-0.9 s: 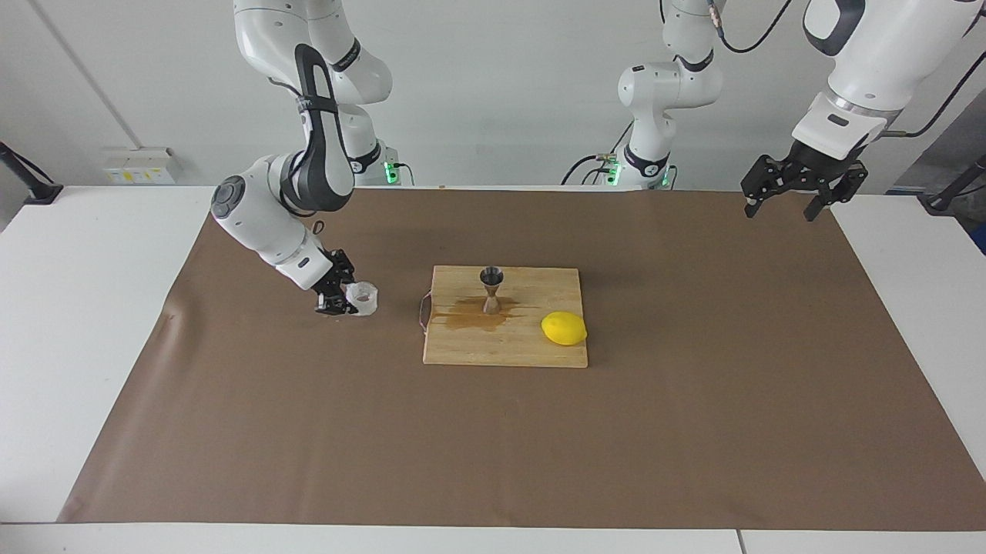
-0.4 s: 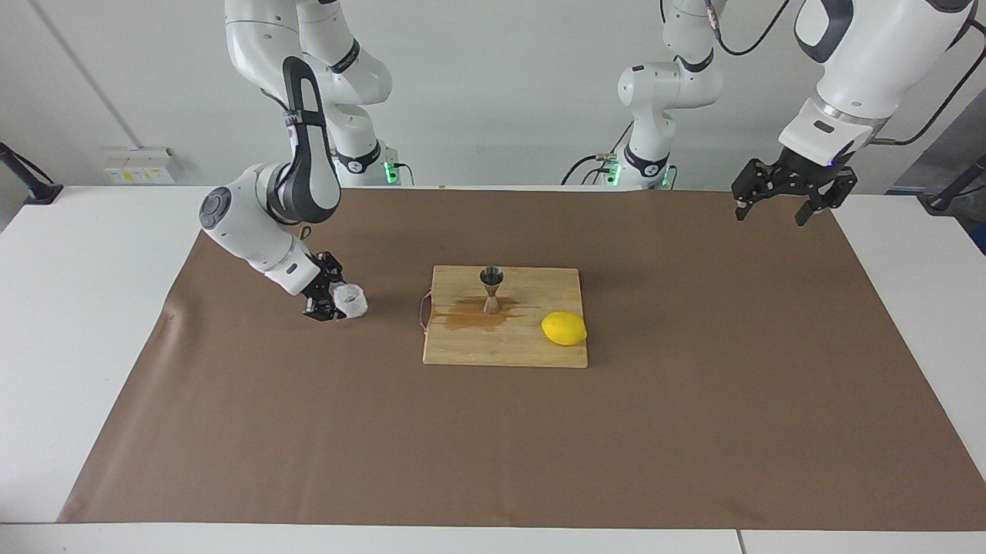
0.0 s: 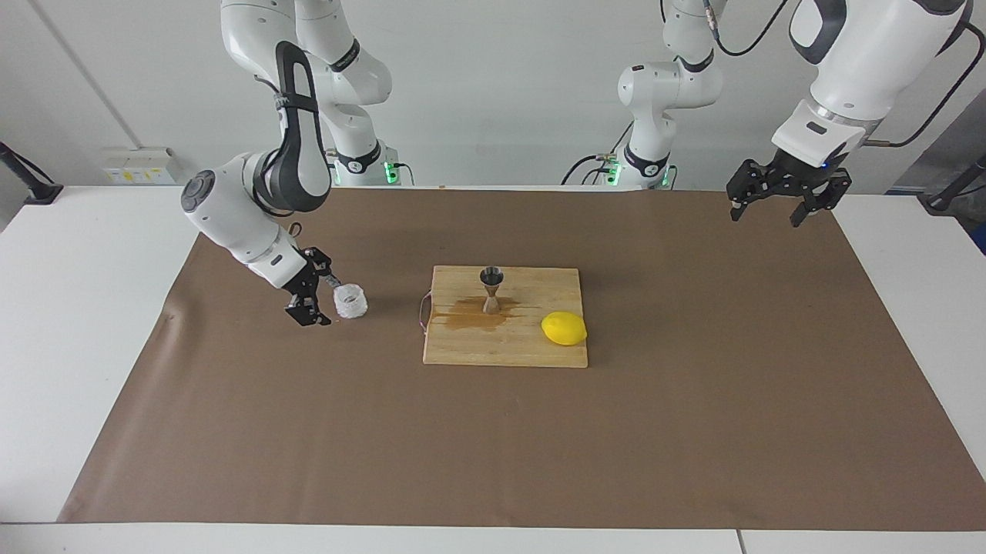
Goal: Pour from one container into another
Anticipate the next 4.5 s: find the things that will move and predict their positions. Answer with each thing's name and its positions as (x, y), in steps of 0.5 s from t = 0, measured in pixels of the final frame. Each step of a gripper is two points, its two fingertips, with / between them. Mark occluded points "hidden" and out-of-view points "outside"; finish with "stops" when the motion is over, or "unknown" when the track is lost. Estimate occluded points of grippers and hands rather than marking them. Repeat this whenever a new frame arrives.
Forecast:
robot's right gripper: (329, 322)/(338, 287) (289, 311)/(307, 274) (296, 284)/(330, 252) (285, 269)/(335, 252) (274, 238)/(328, 237) (269, 223)/(321, 229) (263, 213)/(314, 221) stops

